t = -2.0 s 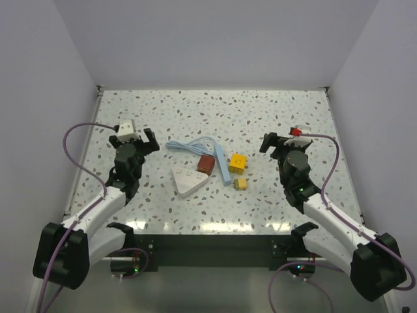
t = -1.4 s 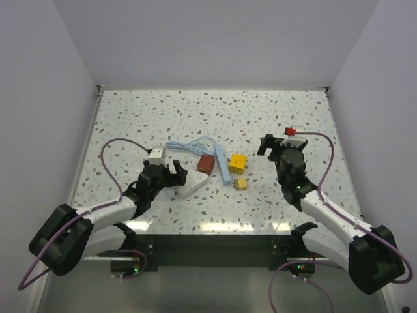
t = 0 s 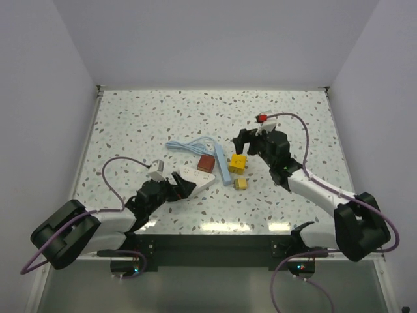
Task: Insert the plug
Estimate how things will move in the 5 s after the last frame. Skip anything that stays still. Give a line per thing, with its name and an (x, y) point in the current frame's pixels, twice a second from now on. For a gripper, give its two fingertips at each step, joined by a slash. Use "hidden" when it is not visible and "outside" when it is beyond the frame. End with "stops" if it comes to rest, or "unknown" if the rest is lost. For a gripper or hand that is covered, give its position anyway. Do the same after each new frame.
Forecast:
white triangular power strip: (194, 179) (194, 179) (194, 179) (191, 176) (188, 173) (185, 169) stops
red-brown cube plug: (206, 164) (206, 164) (206, 164) (206, 164) (206, 165) (205, 165) (204, 166) (206, 152) (212, 160) (215, 179) (214, 186)
robot's left gripper: (180, 186)/(195, 184) (183, 185)/(199, 189) (181, 190)/(201, 195) (164, 188)/(186, 189) (155, 182)/(176, 179) (158, 178)/(180, 176) (166, 172)/(188, 175) (175, 160)/(195, 172) (194, 165)/(205, 189) (207, 171)/(213, 198) (215, 175)/(218, 194)
robot's right gripper: (233, 139)/(252, 134) (212, 157)/(227, 146) (210, 159)/(223, 145) (209, 158)/(222, 145) (205, 166)/(215, 151) (201, 170)/(210, 155) (200, 169)/(207, 158) (203, 157)/(208, 147) (211, 161)/(214, 152) (215, 180)/(217, 175) (212, 185)/(213, 180)

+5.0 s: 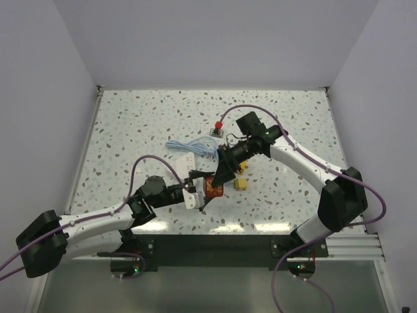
red-brown cube plug: (214, 186) (215, 184) (217, 180) (222, 172) (223, 170) (231, 160) (219, 157) (215, 157) (217, 156) stops
robot's left gripper: (215, 174)/(219, 194) (216, 175)/(220, 193) (216, 169)/(223, 185) (217, 162)/(226, 177) (215, 165)/(224, 179) (195, 156)/(212, 173) (171, 162)/(189, 170) (171, 164)/(188, 171) (176, 163)/(192, 171) (171, 153)/(188, 160) (172, 160)/(189, 166)
robot's right gripper: (212, 185)/(213, 180) (212, 183)/(216, 178) (214, 169)/(227, 161) (211, 173)/(227, 163) (212, 172)/(223, 166) (225, 157)/(237, 153) (213, 156)/(222, 150) (211, 155)/(219, 150) (214, 155)/(223, 150) stops

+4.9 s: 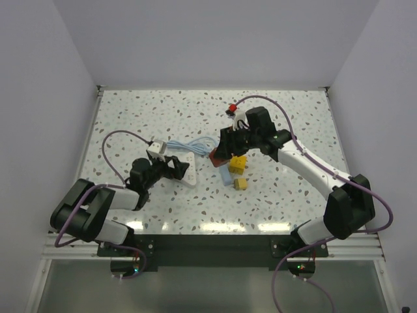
white triangular power strip: (185, 170) (187, 173) (198, 176) (204, 178) (204, 179) stops
red-brown cube plug: (219, 156) (220, 156) (222, 156) (219, 160) (216, 162) (219, 169) (218, 169) stops
robot's left gripper: (172, 158)/(188, 163) (174, 170)/(189, 175) (187, 179)/(200, 188) (190, 176)/(203, 185) (179, 169)/(195, 176) (180, 171)/(196, 179) stops
robot's right gripper: (215, 155)/(225, 151) (215, 155)/(226, 151) (217, 153)/(228, 150) (213, 157)/(226, 156) (210, 157)/(223, 158) (212, 164)/(226, 165) (211, 164)/(225, 165) stops

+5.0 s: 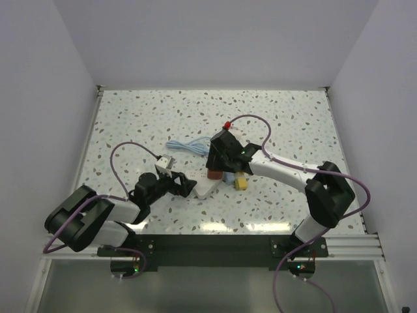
white triangular power strip: (204, 183) (204, 183) (203, 183) (203, 186) (203, 186) (209, 177) stops
red-brown cube plug: (215, 171) (214, 170) (212, 170) (211, 174) (212, 174) (220, 166) stops
large yellow cube plug: (238, 164) hidden hidden (240, 163) (240, 163) (245, 161) (246, 160) (246, 161) (246, 161) (246, 161) (244, 156)
robot's left gripper: (180, 174)/(196, 181) (180, 174)/(196, 181) (180, 174)/(196, 181) (180, 174)/(196, 181) (179, 169)/(195, 177) (176, 169)/(193, 177) (175, 170)/(192, 177) (175, 169)/(192, 177) (178, 170)/(194, 179) (180, 170)/(195, 181) (185, 166)/(199, 178)
robot's right gripper: (208, 165)/(222, 167) (207, 165)/(221, 167) (205, 165)/(220, 166) (205, 171)/(219, 173) (206, 168)/(220, 170) (216, 156)/(230, 157) (209, 155)/(229, 154) (227, 141)/(250, 140) (236, 145)/(258, 145) (235, 152)/(256, 152) (239, 158)/(252, 158)

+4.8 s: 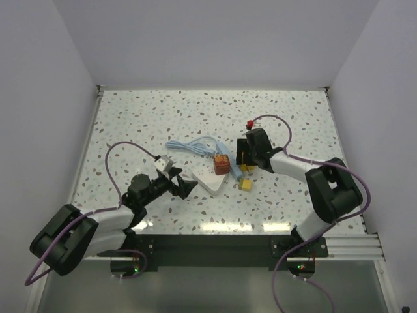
large yellow cube plug: (246, 161) (239, 144) (222, 148) (211, 159) (207, 162) (204, 164) (200, 162) (199, 162) (201, 168) stops
robot's left gripper: (182, 170)/(197, 181) (193, 161)/(204, 178) (208, 157)/(213, 177) (217, 158)/(220, 178) (218, 166)/(219, 179) (213, 166)/(216, 179) (207, 164)/(213, 176) (202, 166)/(211, 176) (203, 172)/(211, 181) stops
robot's right gripper: (238, 158)/(252, 158) (235, 142)/(249, 140) (215, 150)/(221, 141) (205, 167)/(205, 154) (204, 168)/(204, 155) (200, 170)/(201, 156) (200, 168)/(204, 154) (201, 166)/(210, 153) (206, 158)/(217, 145) (199, 168)/(208, 154) (197, 172)/(207, 159)

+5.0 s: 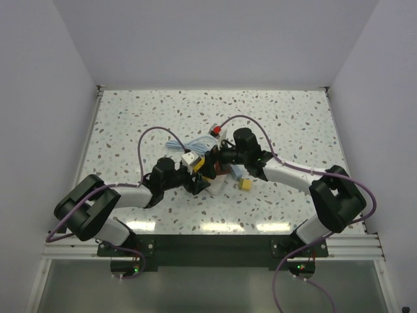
red-brown cube plug: (222, 164) (222, 164) (222, 164) (222, 164) (223, 166) (225, 169) (225, 168) (225, 168) (226, 167) (229, 166) (231, 165)
large yellow cube plug: (204, 169) (204, 169) (205, 170) (204, 170) (203, 170) (201, 171) (206, 162) (216, 151) (225, 148) stops
robot's left gripper: (202, 174)/(210, 183) (202, 175)/(210, 185) (200, 173)/(210, 184) (199, 174)/(209, 184) (198, 174)/(207, 183) (197, 173)/(206, 184) (192, 165)/(206, 180) (192, 175)/(207, 189) (205, 186)/(221, 197) (207, 182)/(225, 192) (207, 174)/(225, 183)
robot's right gripper: (197, 172)/(207, 159) (195, 173)/(205, 160) (194, 173)/(205, 159) (194, 174)/(204, 161) (193, 174)/(204, 162) (191, 178)/(202, 169) (197, 169)/(207, 163) (206, 156)/(215, 148) (219, 146)/(229, 134) (220, 151)/(230, 139) (220, 152)/(231, 141)

